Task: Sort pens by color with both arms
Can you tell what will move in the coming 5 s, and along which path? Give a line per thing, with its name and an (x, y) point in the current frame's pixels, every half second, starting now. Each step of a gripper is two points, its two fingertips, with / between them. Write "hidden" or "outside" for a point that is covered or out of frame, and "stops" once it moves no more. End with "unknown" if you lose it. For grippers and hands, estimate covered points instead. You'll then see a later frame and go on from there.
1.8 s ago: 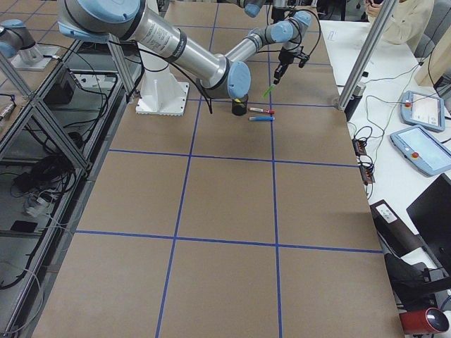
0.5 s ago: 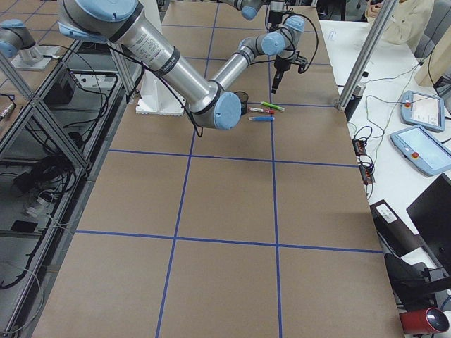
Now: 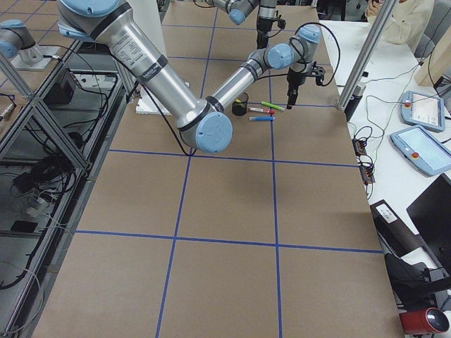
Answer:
robot's left gripper: (258, 52)/(261, 56) (247, 52)/(252, 59) (249, 64)/(254, 73) (252, 71)/(255, 79) (241, 78)/(243, 88) (238, 85)/(240, 94) (235, 88)/(238, 96) (230, 90)/(232, 99) (229, 91)/(230, 99) stops
robot's right gripper: (289, 96)/(288, 108) (288, 105)/(291, 119) (287, 108)/(291, 122) stops

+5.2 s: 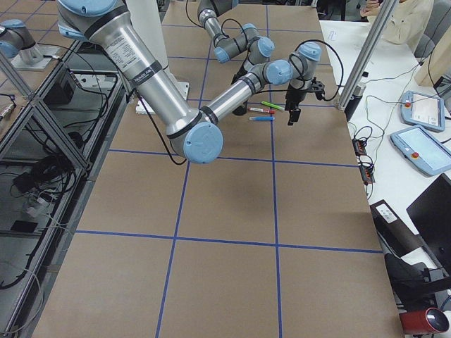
yellow marker: hidden hidden hidden (263, 67) hidden hidden hidden (271, 99) stops
robot's left gripper: (229, 95)/(229, 97) (230, 92)/(230, 94) (238, 79)/(238, 81) (252, 64)/(253, 66) (266, 60)/(266, 62) (274, 73)/(274, 75) (266, 85)/(266, 86) (263, 86)/(261, 90) (273, 66)/(271, 74) (290, 28)/(290, 33) (290, 5)/(287, 9)
robot's right gripper: (286, 111)/(289, 125) (286, 111)/(290, 125) (286, 111)/(290, 125) (286, 113)/(289, 127) (286, 113)/(289, 127) (286, 113)/(289, 127) (288, 114)/(291, 128) (287, 116)/(291, 130) (292, 119)/(297, 133) (303, 123)/(309, 139) (308, 133)/(315, 150)

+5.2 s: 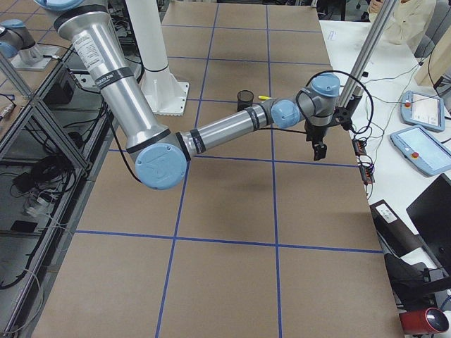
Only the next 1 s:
robot's right gripper: (309, 142)/(316, 160) (302, 173)/(309, 195) (281, 188)/(286, 212)

